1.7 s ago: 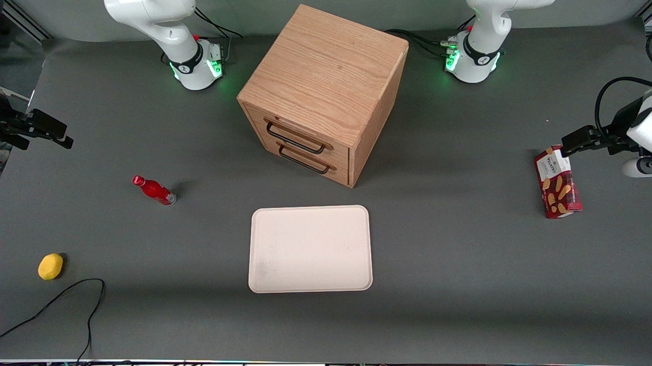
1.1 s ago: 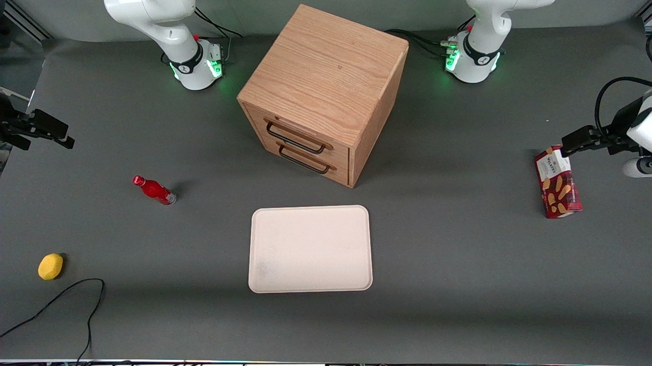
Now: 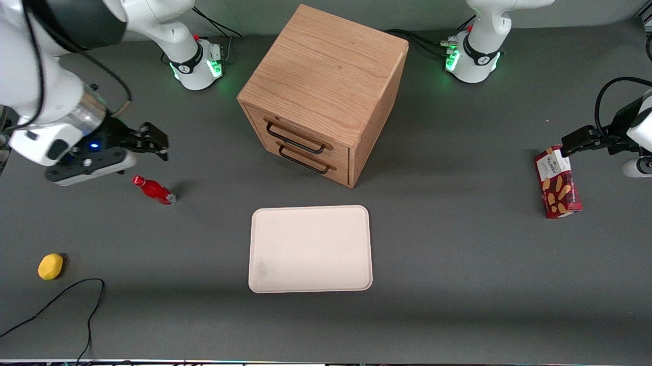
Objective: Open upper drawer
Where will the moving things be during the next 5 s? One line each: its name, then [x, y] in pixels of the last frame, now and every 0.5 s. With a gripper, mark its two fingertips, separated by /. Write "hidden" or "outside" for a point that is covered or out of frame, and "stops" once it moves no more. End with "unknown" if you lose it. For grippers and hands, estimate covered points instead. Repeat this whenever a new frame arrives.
gripper: [125, 170]/[165, 158] [201, 173]/[236, 151] [239, 162]/[269, 137] [261, 151]/[283, 121] [259, 154]/[279, 122] [263, 151]/[282, 119] [265, 148]/[282, 115] [263, 152]/[280, 120] [268, 158]/[285, 127] [272, 164]/[288, 134] [276, 167]/[292, 137]

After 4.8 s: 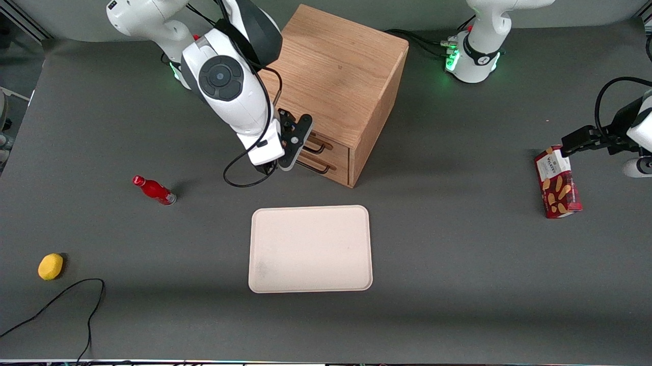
upper wooden drawer with black handle: [318, 99] [318, 99] [318, 99] [318, 99] [318, 99] [318, 99] [317, 101] [312, 108] [307, 116] [304, 123] [300, 130]
gripper: [275, 166]/[290, 136] [277, 168]/[292, 139] [278, 171]/[293, 142] [279, 171]/[293, 142] [283, 174]/[296, 146] [283, 175]/[297, 147] [283, 176]/[296, 148] [276, 186]/[290, 158] [271, 195]/[285, 166] [265, 203]/[279, 174] [258, 211]/[272, 182]

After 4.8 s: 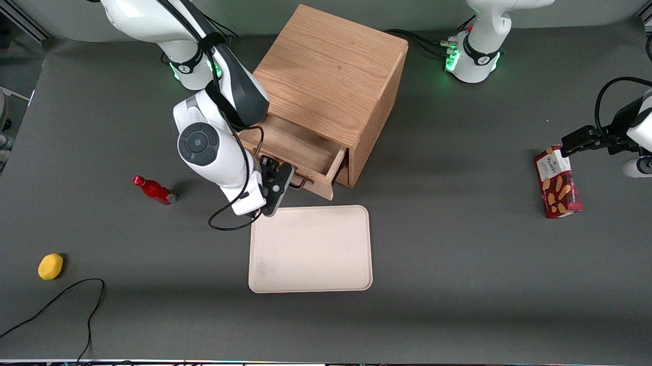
upper wooden drawer with black handle: [302, 127] [297, 135] [292, 143] [289, 147] [286, 152] [283, 158] [281, 163] [278, 167] [276, 169] [275, 171] [273, 174]
gripper: [261, 208]/[275, 179] [253, 216]/[267, 187] [248, 225]/[262, 194] [250, 230]/[264, 200] [246, 239]/[261, 208] [241, 245]/[256, 214] [238, 249]/[253, 219] [234, 256]/[249, 225] [231, 258]/[247, 228] [230, 260]/[245, 229] [226, 258]/[241, 226]

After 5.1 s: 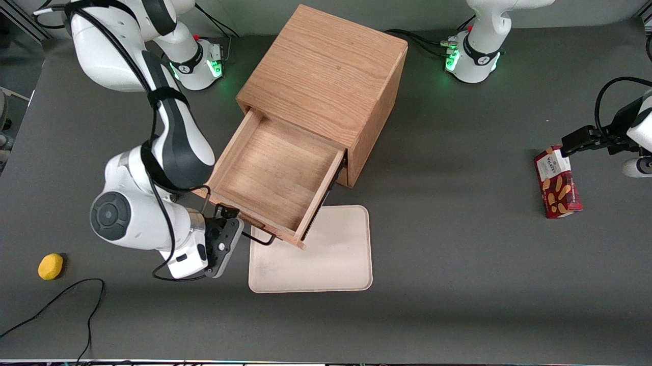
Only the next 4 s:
gripper: [224, 256]/[240, 224] [209, 240]/[225, 205] [187, 217]/[207, 180] [134, 178]/[168, 145] [70, 132]/[114, 116] [6, 128]/[47, 124] [15, 144]/[52, 143] [22, 153]/[62, 152] [22, 153]/[62, 152]

